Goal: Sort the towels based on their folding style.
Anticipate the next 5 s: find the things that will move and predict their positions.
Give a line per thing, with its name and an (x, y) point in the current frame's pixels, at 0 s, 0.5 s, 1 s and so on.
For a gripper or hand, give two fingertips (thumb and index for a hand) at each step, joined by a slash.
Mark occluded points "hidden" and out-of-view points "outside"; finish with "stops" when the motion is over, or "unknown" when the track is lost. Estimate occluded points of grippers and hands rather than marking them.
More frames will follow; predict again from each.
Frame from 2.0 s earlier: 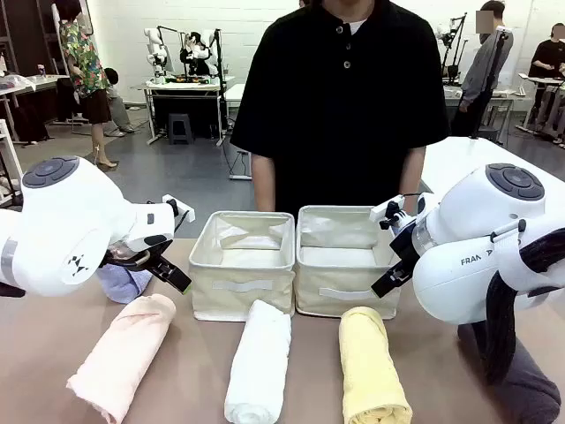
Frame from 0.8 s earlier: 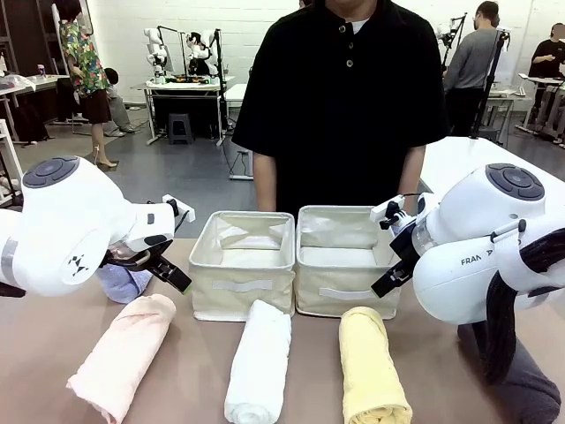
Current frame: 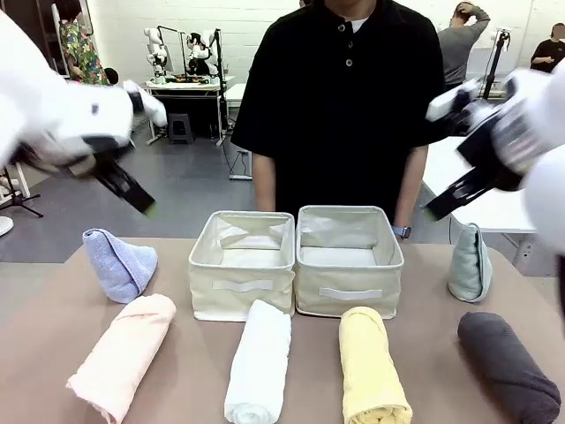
pink rolled towel: (123, 357) (123, 357) (123, 357) (123, 357) (123, 357) (123, 357) (121, 358) (127, 334) (171, 270) (321, 215) (341, 239)
hand on the left: outside outside outside outside outside (256, 226)/(245, 240) (191, 279)/(154, 290) (165, 327)/(96, 332) (202, 257)/(156, 261) (324, 204)/(346, 220) (347, 231)/(368, 246)
robot's left gripper: (155, 212)/(123, 184) (127, 147)/(89, 112) (129, 158)/(93, 124) (61, 123)/(65, 118) outside outside outside outside outside outside outside
robot's right gripper: (468, 192)/(429, 216) (553, 142)/(500, 174) (541, 151)/(491, 182) (546, 137)/(546, 146) outside outside outside outside stops

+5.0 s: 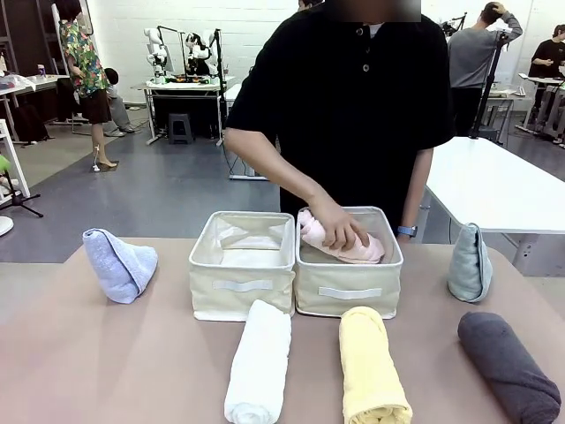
blue triangle-folded towel: (120, 267) (120, 267) (120, 267) (120, 267) (120, 267) (119, 268) (119, 268) (111, 261) (71, 226) (30, 192) (32, 174)
yellow rolled towel: (372, 370) (372, 370) (372, 370) (372, 370) (372, 370) (372, 370) (372, 370) (372, 369) (375, 366) (378, 363) (373, 315)
hand on the left: (347, 231)/(368, 246) (346, 240)/(366, 256) (310, 195)/(305, 201) outside outside outside outside outside outside outside outside
hand on the right: outside outside outside outside outside outside outside (370, 224)/(376, 243) (362, 270)/(389, 300) (354, 316)/(402, 356) (347, 288)/(394, 322)
robot's left gripper: outside (92, 223)/(55, 213) (114, 221)/(79, 217) (123, 248)/(90, 244) (122, 258)/(94, 254) (111, 260)/(105, 259) (111, 260)/(104, 259) (110, 258)/(104, 257) outside outside outside

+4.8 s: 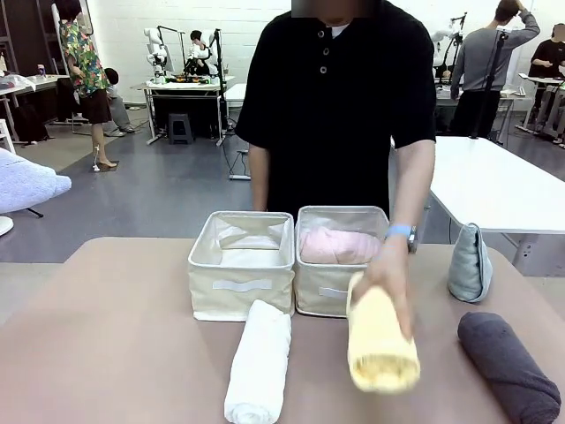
blue triangle-folded towel: (13, 179) (59, 166) (105, 159) (152, 183) (198, 206) (225, 225) (224, 238) (223, 252) (222, 257) stops
yellow rolled towel: (381, 335) (360, 284) (343, 245) (343, 251) (343, 257) stops
hand on the right: (351, 303)/(409, 340) (341, 265)/(372, 294) (335, 231)/(343, 253) (345, 218)/(347, 234) (355, 204)/(352, 215) (361, 196)/(354, 203) outside outside outside outside outside
robot's left gripper: outside outside (96, 132)/(100, 128) (180, 143)/(184, 139) (203, 173)/(207, 169) (214, 210)/(217, 206) (216, 233)/(219, 230) (213, 251)/(220, 245) (211, 250)/(222, 242) (208, 249)/(225, 236) (184, 194)/(211, 182)

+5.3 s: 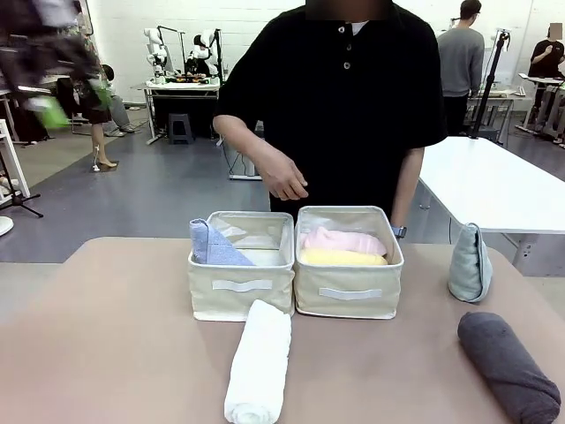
white rolled towel: (259, 364) (257, 363) (274, 341) (318, 285) (345, 261) (343, 275) hidden hidden hidden hidden hidden
hand on the left: (307, 185)/(306, 196) (291, 286)/(258, 304) (295, 326)/(257, 348) (329, 274)/(326, 295) (351, 249)/(370, 267) (337, 257)/(355, 269) outside outside outside outside outside
robot's left gripper: (71, 130)/(111, 112) outside/(36, 156) outside/(33, 157) outside/(14, 144) outside outside stops
robot's right gripper: outside outside outside outside outside outside outside (552, 203)/(563, 231) (549, 201)/(561, 229) (507, 194)/(511, 221) (416, 194)/(408, 217)

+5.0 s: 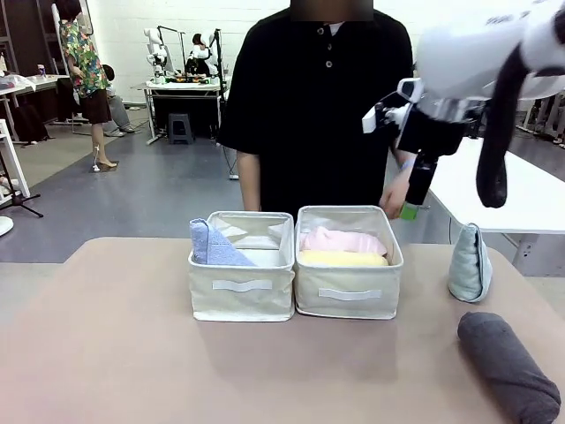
dark grey rolled towel: (508, 368) (495, 356) (461, 324) (427, 293) (393, 261) (359, 230) (339, 218) (341, 230) stops
hand on the right: (381, 205)/(386, 217) (413, 208)/(422, 230) (402, 206)/(405, 225) (390, 204)/(388, 220) (379, 202)/(371, 216) (368, 201)/(354, 211) (354, 210)/(344, 220) (336, 228)/(354, 235) (352, 180)/(344, 192) outside outside
robot's right gripper: (416, 194)/(408, 217) (430, 213)/(422, 237) (432, 212)/(425, 237) (441, 211)/(434, 238) (438, 217)/(431, 243) (430, 212)/(423, 237) (430, 211)/(423, 237) (449, 205)/(433, 224) (499, 197)/(459, 195) stops

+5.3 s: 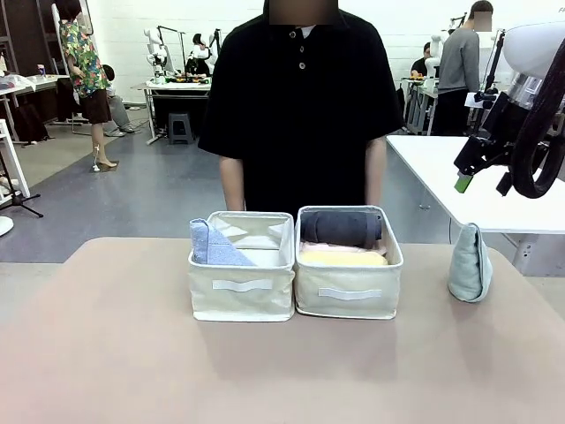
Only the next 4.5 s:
robot's right gripper: (499, 194)/(460, 191) (499, 194)/(460, 191) (493, 201)/(449, 196) (488, 226)/(442, 221) (491, 233)/(447, 226) (487, 242)/(445, 233) (473, 249)/(450, 244) (465, 248)/(459, 247) (467, 249)/(458, 247) (481, 242)/(472, 241)

